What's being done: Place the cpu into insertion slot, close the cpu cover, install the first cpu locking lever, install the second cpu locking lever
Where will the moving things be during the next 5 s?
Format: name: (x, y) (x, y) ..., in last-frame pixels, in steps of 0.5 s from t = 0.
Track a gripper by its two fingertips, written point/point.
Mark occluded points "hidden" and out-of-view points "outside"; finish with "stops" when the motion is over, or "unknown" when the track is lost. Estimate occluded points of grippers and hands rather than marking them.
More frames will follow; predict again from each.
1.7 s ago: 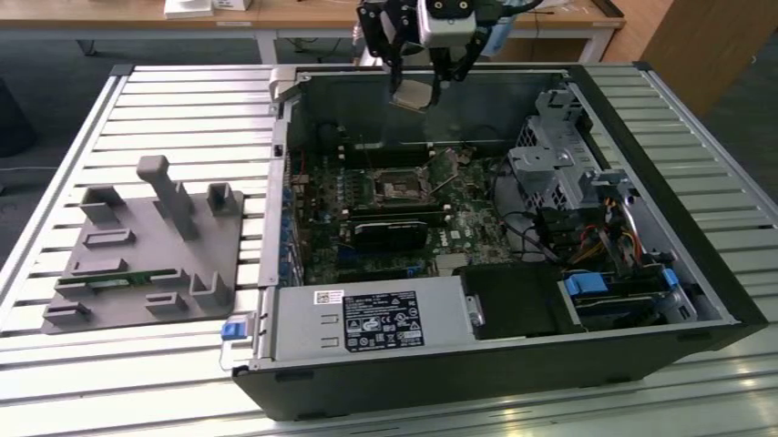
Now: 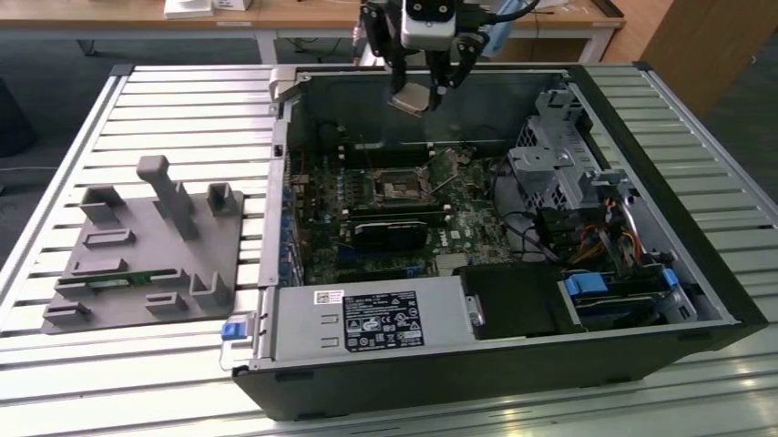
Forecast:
silver CPU chip: (412, 100) (412, 101) (412, 103) (412, 105) (412, 107) (412, 109) (412, 110) (411, 112) (411, 114) stops
gripper: (431, 117)/(400, 103) (431, 119)/(400, 104) (430, 121)/(401, 105) (430, 124)/(402, 107) (429, 127)/(403, 109) (428, 130)/(404, 111) (428, 132)/(404, 113) (427, 134)/(405, 114) (425, 136)/(405, 115) stops

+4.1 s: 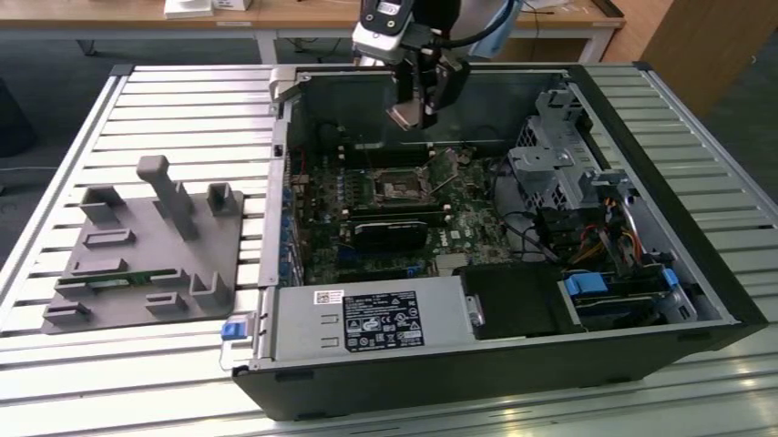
silver CPU chip: (411, 114) (411, 116) (411, 119) (411, 123) (410, 125) (410, 129) (409, 132) (408, 136) (408, 141) (408, 144) (407, 147)
gripper: (425, 136)/(405, 116) (424, 138)/(405, 117) (423, 140)/(406, 119) (423, 144)/(406, 123) (421, 148)/(407, 126) (419, 152)/(409, 129) (417, 155)/(410, 132) (416, 159)/(410, 135) (415, 164)/(410, 141) (416, 168)/(410, 145) (415, 171)/(410, 148)

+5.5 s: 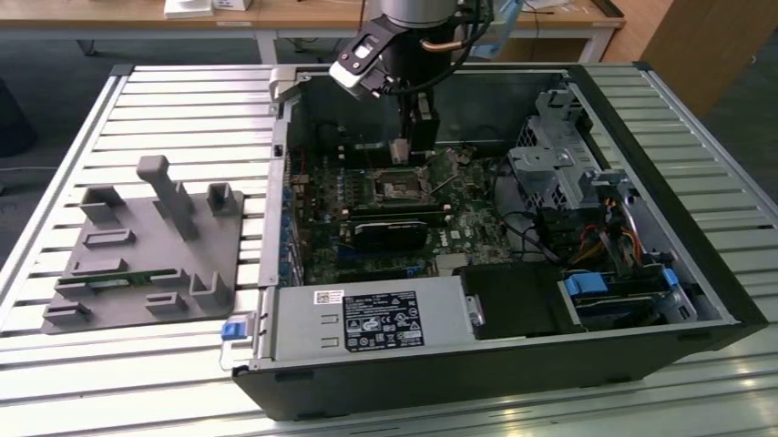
silver CPU chip: (407, 151) (407, 152) (407, 154) (407, 155) (407, 157) (406, 159) (405, 161) (405, 162) (404, 164) stops
gripper: (415, 174)/(409, 151) (415, 175)/(409, 153) (414, 177)/(409, 154) (414, 178)/(408, 156) (415, 180)/(407, 158) (414, 181)/(407, 159) (414, 182)/(406, 160) (412, 182)/(406, 161) (411, 183)/(404, 162) stops

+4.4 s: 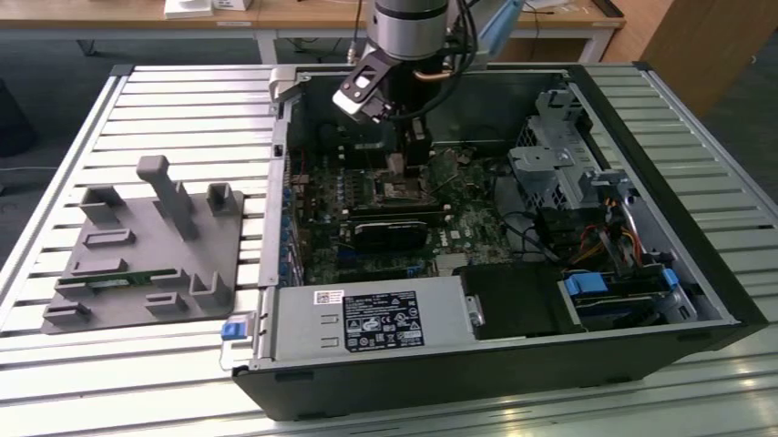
silver CPU chip: (404, 165) (403, 168) (402, 171) (401, 173) (400, 176) (400, 178) stops
gripper: (410, 185)/(404, 164) (409, 187)/(403, 166) (408, 191)/(403, 170) (407, 193)/(402, 173) (407, 196)/(402, 175) (406, 198)/(401, 177) (405, 200)/(400, 180) stops

